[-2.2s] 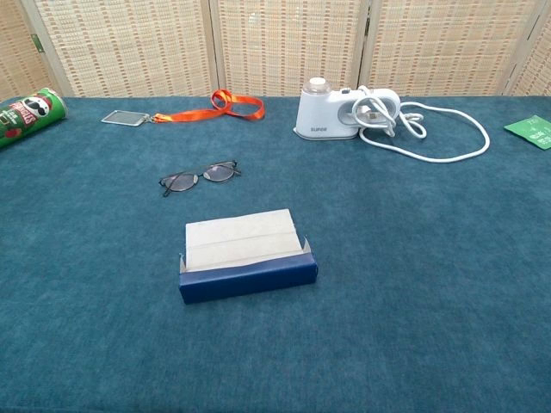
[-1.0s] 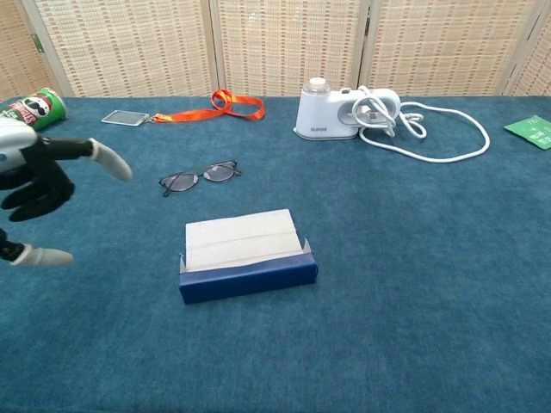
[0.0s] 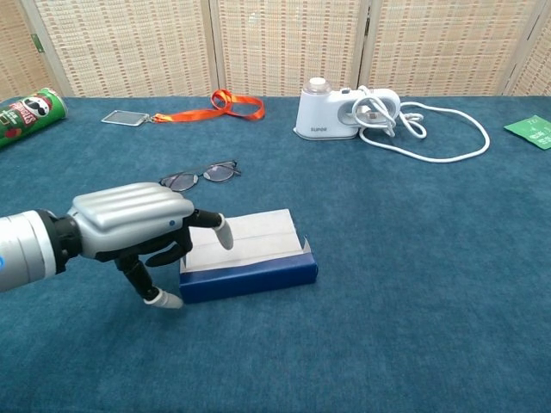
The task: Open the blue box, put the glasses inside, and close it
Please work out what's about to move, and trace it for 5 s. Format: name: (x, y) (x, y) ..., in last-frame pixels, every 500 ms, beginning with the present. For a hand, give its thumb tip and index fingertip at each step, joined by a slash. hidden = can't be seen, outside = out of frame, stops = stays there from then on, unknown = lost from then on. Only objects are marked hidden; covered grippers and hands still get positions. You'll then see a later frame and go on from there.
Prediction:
blue box: (244, 256) (240, 258) (221, 261) (208, 241) (208, 240) (211, 249) (217, 263) (217, 265) (206, 270) (170, 288) (172, 283)
left robot hand: (181, 304)/(229, 248) (150, 312)/(185, 268) (161, 298)/(158, 272) (175, 278)/(160, 257) (176, 252)/(182, 247) (207, 246)/(216, 266) (243, 212)/(256, 231) (245, 201)/(262, 213) (231, 210)/(247, 218) (169, 217)/(185, 220) (178, 246)/(206, 218)

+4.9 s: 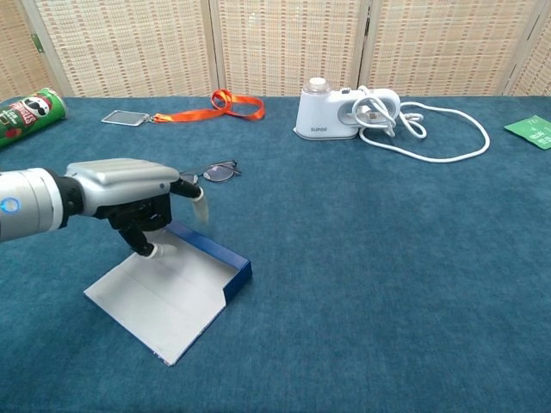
blue box: (170, 288) (183, 262) (180, 243) (176, 234) stops
black-framed glasses: (200, 177) (200, 177) (200, 177) (200, 177) (200, 177) (200, 177) (200, 177) (200, 177) (204, 179) (205, 156) (187, 169)
left robot hand: (174, 250)/(204, 221) (195, 227)/(216, 203) (187, 211)/(208, 180) (180, 197)/(206, 156) (189, 177)/(203, 146) (191, 162)/(193, 146) (195, 171)/(197, 166) (195, 175)/(195, 169) (200, 174)/(200, 169) (200, 150)/(200, 145) (181, 160)/(182, 157)

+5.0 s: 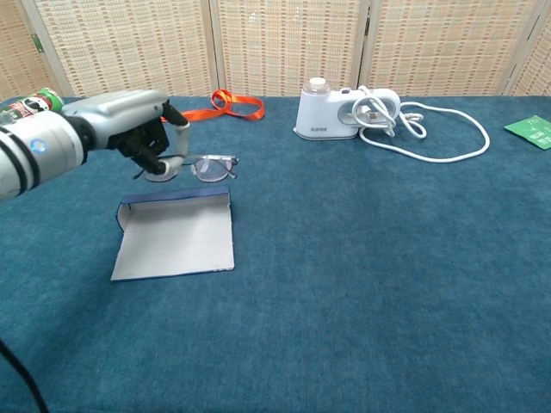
black-framed glasses: (187, 169) (181, 221) (175, 226) (177, 225) (175, 221) (170, 215) (169, 213) (170, 215) (174, 217) stops
left robot hand: (181, 160)/(182, 157) (176, 212)/(177, 206) (172, 217)/(174, 212) (168, 219)/(194, 162) (177, 214)/(201, 167) (168, 205)/(188, 160) (156, 199)/(175, 155) (148, 200)/(167, 157) (152, 204)/(173, 161) (152, 203)/(173, 159) (160, 217)/(185, 172)

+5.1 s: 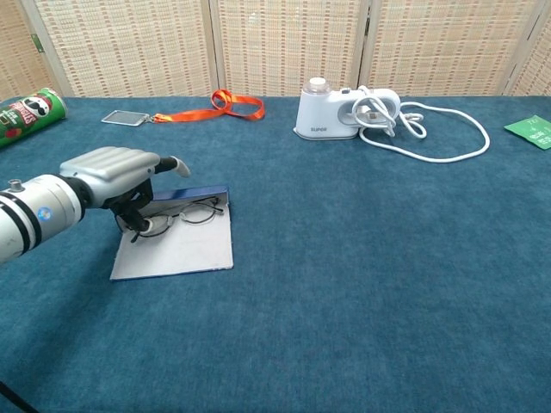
blue box: (174, 233) (172, 232) (170, 231) (170, 231) (170, 231) (170, 231) (170, 231) (170, 231) (174, 225) (184, 214) (195, 201)
black-framed glasses: (176, 219) (171, 215) (167, 212) (167, 212) (167, 212) (167, 212) (167, 212) (168, 211) (174, 207) (187, 198) (197, 191)
left robot hand: (162, 220)/(188, 176) (158, 214)/(180, 170) (152, 203)/(174, 160) (142, 199)/(167, 150) (113, 255)/(148, 189) (119, 278)/(156, 214) (119, 281)/(155, 219) (120, 281)/(153, 220) (121, 271)/(149, 214) (126, 246)/(144, 199) (142, 214)/(154, 176)

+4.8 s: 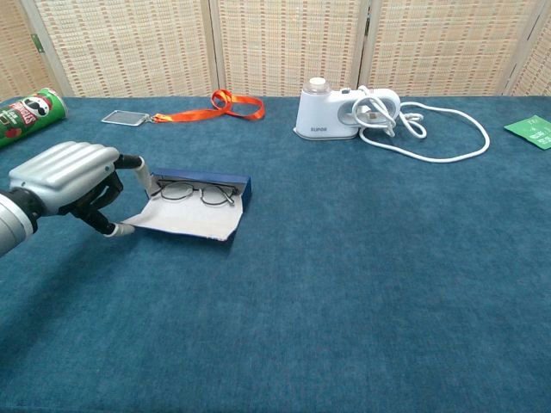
blue box: (192, 205) (197, 197) (195, 198) (183, 197) (123, 222) (116, 213) (113, 201) (114, 204) (114, 206) (114, 206) (120, 206)
black-framed glasses: (195, 192) (198, 191) (196, 192) (185, 196) (131, 220) (123, 214) (115, 206) (115, 206) hidden hidden hidden
left robot hand: (133, 229)/(148, 188) (159, 201)/(165, 170) (180, 206)/(181, 193) (159, 210)/(155, 201) (96, 225)/(88, 217) (112, 205)/(108, 195) (111, 193)/(109, 180) (96, 192)/(111, 163) (93, 203)/(117, 170) (109, 217)/(129, 186) (111, 211)/(135, 162)

